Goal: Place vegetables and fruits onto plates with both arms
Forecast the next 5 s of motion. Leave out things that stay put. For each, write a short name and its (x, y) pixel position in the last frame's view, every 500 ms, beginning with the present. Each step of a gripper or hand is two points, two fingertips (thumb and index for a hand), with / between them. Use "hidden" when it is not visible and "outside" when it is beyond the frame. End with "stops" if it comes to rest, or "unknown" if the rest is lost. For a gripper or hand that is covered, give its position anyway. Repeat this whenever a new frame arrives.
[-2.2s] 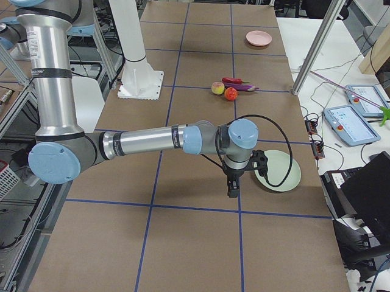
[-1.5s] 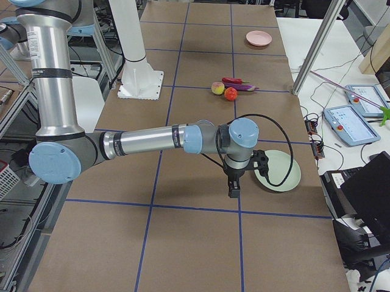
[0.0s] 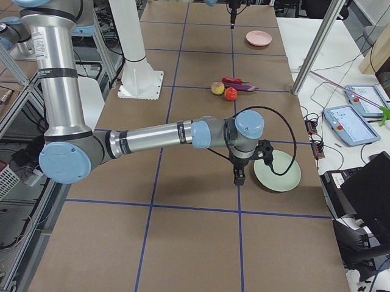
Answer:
red chili pepper: (233, 80) (233, 80) (233, 80) (233, 80) (233, 80) (233, 80) (236, 73) (244, 57) (252, 42) (256, 32) (259, 27)
human hand: outside outside outside outside outside (384, 150)/(381, 147) (377, 152)/(373, 149) stops
robot's left gripper: (234, 35)/(234, 40) (235, 59)/(237, 66) (234, 73)/(236, 80) (233, 77)/(234, 82) (233, 78)/(234, 83) (230, 81)/(231, 85) (234, 77)/(235, 79) (248, 55)/(249, 57) (250, 44)/(251, 46) (249, 34)/(250, 35) (256, 29)/(257, 31)
robot's right gripper: (234, 159)/(237, 179) (235, 151)/(239, 170) (236, 145)/(239, 164) (236, 144)/(239, 163) (236, 144)/(239, 162) (237, 143)/(239, 161) (240, 134)/(242, 151) (242, 107)/(243, 122) (236, 88)/(235, 101) (237, 81)/(236, 93) (237, 81)/(236, 91)

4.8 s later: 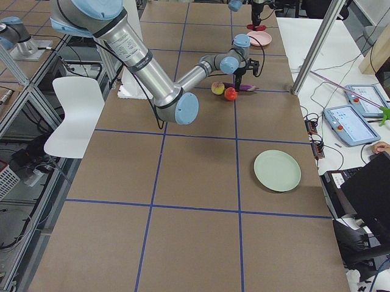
red pomegranate: (231, 94) (231, 94) (231, 94) (231, 94) (238, 90) (249, 91) (262, 96) (273, 116) (284, 136) (288, 156) (286, 168)
robot's left gripper: (253, 30)/(254, 31) (258, 28)/(259, 31) (259, 29)/(260, 31) (259, 28)/(260, 31) (258, 31)/(259, 34) (257, 34)/(258, 36) (259, 30)/(260, 36) (265, 26)/(268, 34) (261, 43)/(264, 51) (246, 65)/(248, 73) (242, 75)/(242, 83)
robot's right gripper: (238, 80)/(237, 91) (235, 83)/(233, 93) (232, 87)/(231, 97) (231, 89)/(230, 98) (237, 86)/(235, 94) (248, 84)/(246, 93) (261, 88)/(260, 97) (274, 106)/(276, 115) (284, 129)/(288, 139) (286, 152)/(291, 162) (283, 164)/(288, 174)

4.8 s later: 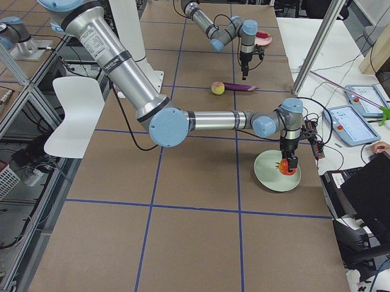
purple eggplant: (239, 87) (239, 87) (239, 87) (239, 87) (239, 87) (240, 86) (248, 72) (257, 55) (266, 38) (273, 29) (278, 22)
red pomegranate: (287, 167) (285, 170) (284, 173) (283, 174) (282, 175) (278, 180) stops
robot's left gripper: (243, 71)/(244, 79) (241, 77)/(241, 86) (238, 81)/(239, 89) (237, 83)/(237, 90) (237, 86)/(237, 91) (237, 86)/(237, 90) (246, 77)/(247, 81) (255, 60)/(256, 64) (264, 39)/(265, 43) (272, 26)/(273, 30) (276, 22)/(278, 26)
robot's right gripper: (284, 160)/(290, 170) (282, 166)/(287, 176) (281, 168)/(287, 178) (280, 168)/(285, 178) (280, 167)/(286, 178) (285, 158)/(293, 170) (283, 137)/(289, 150) (269, 112)/(271, 125) (250, 92)/(249, 103) (237, 82)/(235, 93) (227, 81)/(225, 91)

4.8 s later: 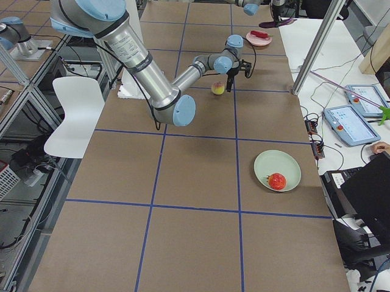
purple eggplant: (277, 24) (279, 21) (281, 18) (279, 21) (275, 26) (271, 30) (268, 34) stops
yellow-pink peach: (218, 88) (218, 88) (218, 88) (222, 85) (226, 82) (231, 78) (236, 77) (246, 82) (263, 99) (281, 124) (288, 144)
robot's left gripper: (275, 24)/(276, 27) (279, 19)/(280, 23) (280, 18)/(281, 22) (279, 19)/(280, 23) (276, 25)/(277, 29) (271, 30)/(272, 35) (268, 31)/(268, 35) (272, 24)/(270, 35) (275, 20)/(272, 32) (274, 17)/(272, 29) (260, 15)/(258, 24)
robot's right gripper: (231, 81)/(229, 91) (223, 81)/(220, 91) (220, 83)/(217, 93) (220, 83)/(217, 90) (226, 77)/(223, 85) (233, 73)/(230, 82) (237, 72)/(234, 81) (244, 73)/(240, 82) (261, 87)/(260, 96) (282, 119)/(285, 128) (289, 143)/(294, 153)

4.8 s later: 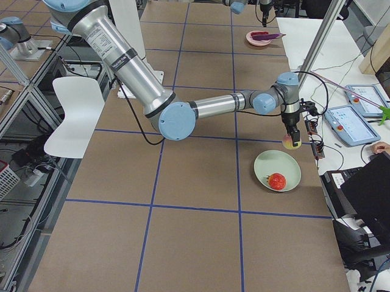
yellow-pink peach: (291, 142) (283, 147) (276, 153) (268, 158) (271, 157) stops
robot's left gripper: (268, 17)/(265, 27) (252, 12)/(250, 20) (246, 4)/(244, 12) outside/(243, 4) outside outside outside outside outside outside outside/(216, 0)
robot's right gripper: (289, 135)/(294, 144) (282, 150)/(287, 160) (272, 154)/(277, 164) (273, 141)/(278, 154) (262, 126)/(267, 140) (243, 132)/(246, 149) (231, 150)/(232, 171) (220, 172)/(219, 193) (217, 180)/(214, 201) stops

